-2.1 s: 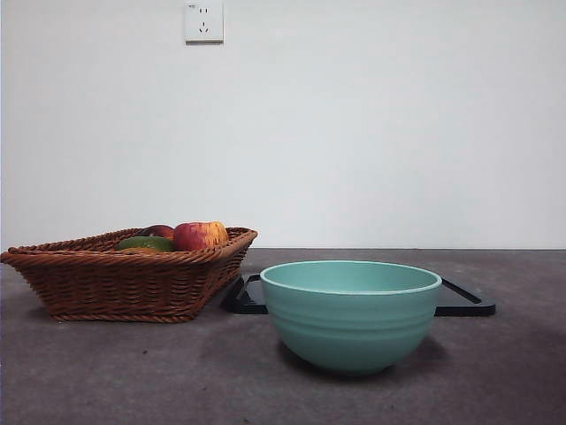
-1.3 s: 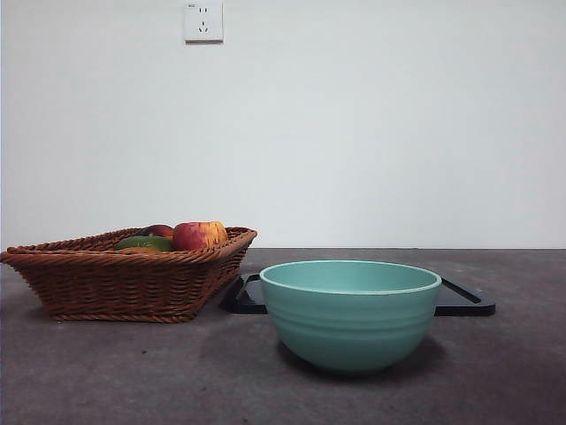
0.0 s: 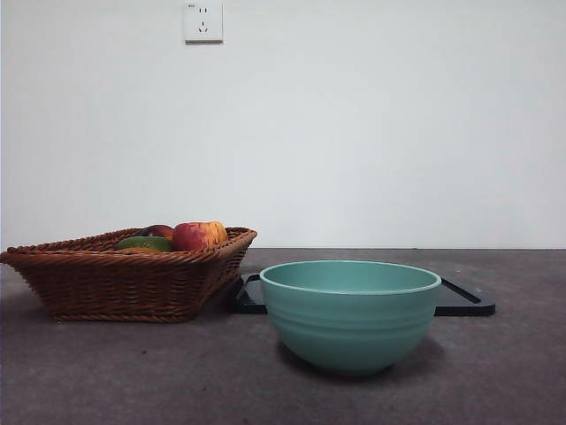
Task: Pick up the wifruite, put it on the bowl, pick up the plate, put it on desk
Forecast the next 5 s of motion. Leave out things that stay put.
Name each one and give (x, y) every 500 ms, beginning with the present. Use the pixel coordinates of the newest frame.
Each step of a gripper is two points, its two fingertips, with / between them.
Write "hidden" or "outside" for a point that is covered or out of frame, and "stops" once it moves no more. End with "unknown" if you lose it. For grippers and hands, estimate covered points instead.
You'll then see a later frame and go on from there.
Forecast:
orange fruit: (139, 269) (139, 269) (139, 269) (139, 269) (139, 269) (139, 269) (139, 269) (137, 264) (162, 204) (258, 137) (337, 252)
left gripper: outside outside outside outside outside (94, 197)/(155, 187) (108, 261)/(167, 258) (114, 268)/(167, 269) (146, 194)/(196, 199) (238, 124)/(298, 126) (323, 238)/(383, 248)

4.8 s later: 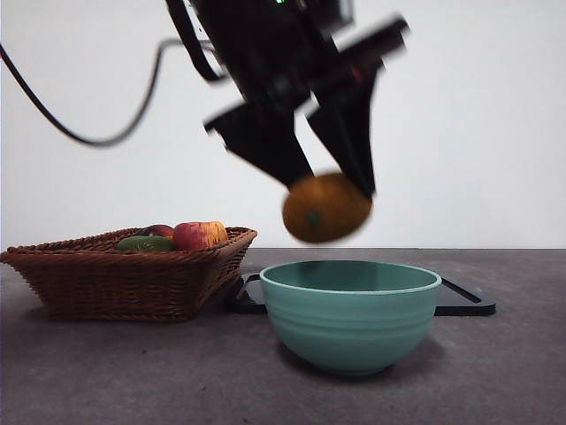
orange fruit: (326, 207) (350, 295) (362, 315) (365, 316) (365, 316) (365, 316) (365, 316) (365, 316) (360, 305) (351, 275) (355, 238)
teal bowl: (351, 316) (351, 316) (351, 316) (351, 316) (351, 316) (351, 316) (351, 316) (352, 316) (352, 309) (342, 284) (346, 244)
left gripper: (311, 191)/(372, 197) (331, 284)/(393, 293) (318, 280)/(386, 282) (232, 98)/(291, 75) (95, 72)/(148, 30) (81, 97)/(123, 12) stops
right gripper: outside outside outside outside outside outside (432, 201)/(486, 227) (421, 259)/(463, 270) (403, 304)/(430, 308) (390, 271)/(408, 274) (387, 234)/(398, 236)

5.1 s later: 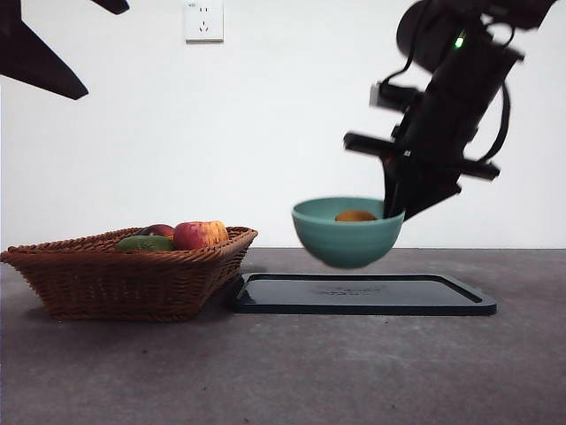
teal bowl: (348, 232) (340, 268) stops
left gripper: (84, 96)/(126, 11) (83, 97)/(124, 12) (83, 97)/(124, 12) (83, 97)/(124, 12) (83, 97)/(124, 12) (83, 97)/(124, 12) (148, 59)/(178, 1) (269, 69)/(312, 28) (317, 178)/(360, 159) (324, 247)/(369, 241) (323, 264)/(366, 262)
right gripper: (386, 224)/(395, 225) (377, 255)/(388, 257) (389, 152)/(417, 159) (448, 75)/(476, 92) (506, 68)/(533, 94) (510, 71)/(537, 99) (509, 72)/(536, 99) (510, 72)/(536, 99) (512, 73)/(538, 101) (520, 80)/(547, 107) (522, 81)/(549, 109)

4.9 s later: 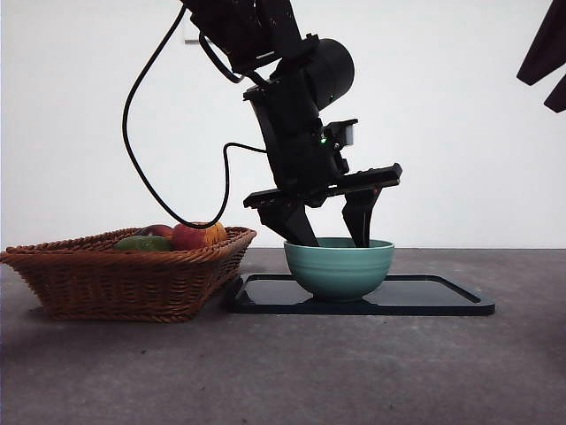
orange fruit: hidden (341, 259) (319, 149) (231, 39) (178, 153) (147, 251) (151, 264) (152, 269) stops
left gripper: (323, 264)/(366, 262) (324, 262)/(365, 261) (300, 150)/(346, 149) (207, 38)/(261, 38) (152, 148)/(208, 155) (117, 256)/(177, 253) (104, 275)/(179, 268) (105, 221)/(177, 206) (95, 119)/(156, 64) (95, 94)/(148, 25) (97, 92)/(150, 23)
right gripper: (522, 81)/(549, 109) (522, 81)/(549, 109) (523, 83)/(550, 109) (525, 84)/(552, 110) (526, 84)/(553, 111) (524, 82)/(550, 109) (524, 82)/(550, 109) (523, 82)/(549, 108) (522, 81)/(548, 107) (520, 79)/(547, 106) (430, 33)/(482, 69)

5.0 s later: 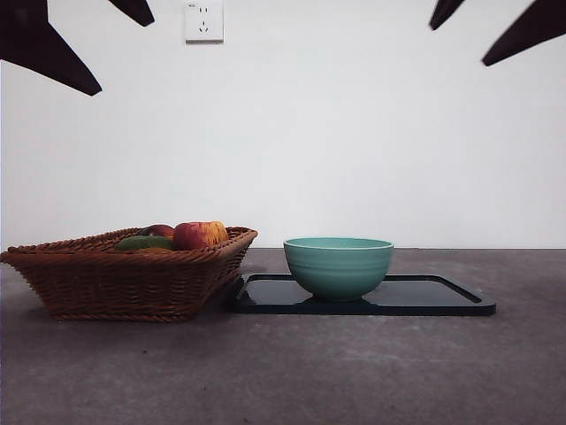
teal bowl: (339, 268) (339, 268) (339, 268) (342, 214) (383, 86) (368, 190) (346, 314) stops
left gripper: (97, 92)/(150, 23) (98, 92)/(149, 24) (98, 92)/(149, 24) (97, 92)/(149, 24) (97, 92)/(148, 24) (97, 92)/(148, 24) (93, 95)/(144, 27) (91, 97)/(142, 27) stops
right gripper: (432, 27)/(485, 64) (371, 171)/(414, 185) (371, 242)/(390, 252) (378, 203)/(388, 206) (429, 81)/(442, 84) (414, 177)/(433, 179) (388, 297)/(408, 300) (366, 285)/(421, 298) (404, 159)/(468, 184) (475, 96)/(536, 150) (499, 79)/(555, 141)

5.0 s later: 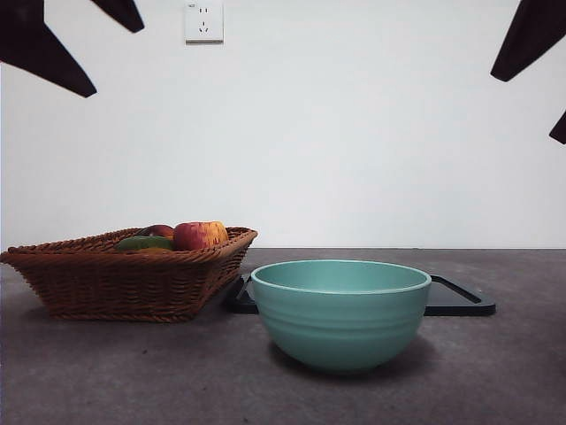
left gripper: (93, 94)/(140, 30) (114, 66)/(137, 0) (114, 66)/(137, 0) (114, 65)/(137, 0) outside outside outside outside outside outside outside
right gripper: (498, 78)/(555, 140) (531, 114)/(564, 168) (525, 110)/(564, 165) stops

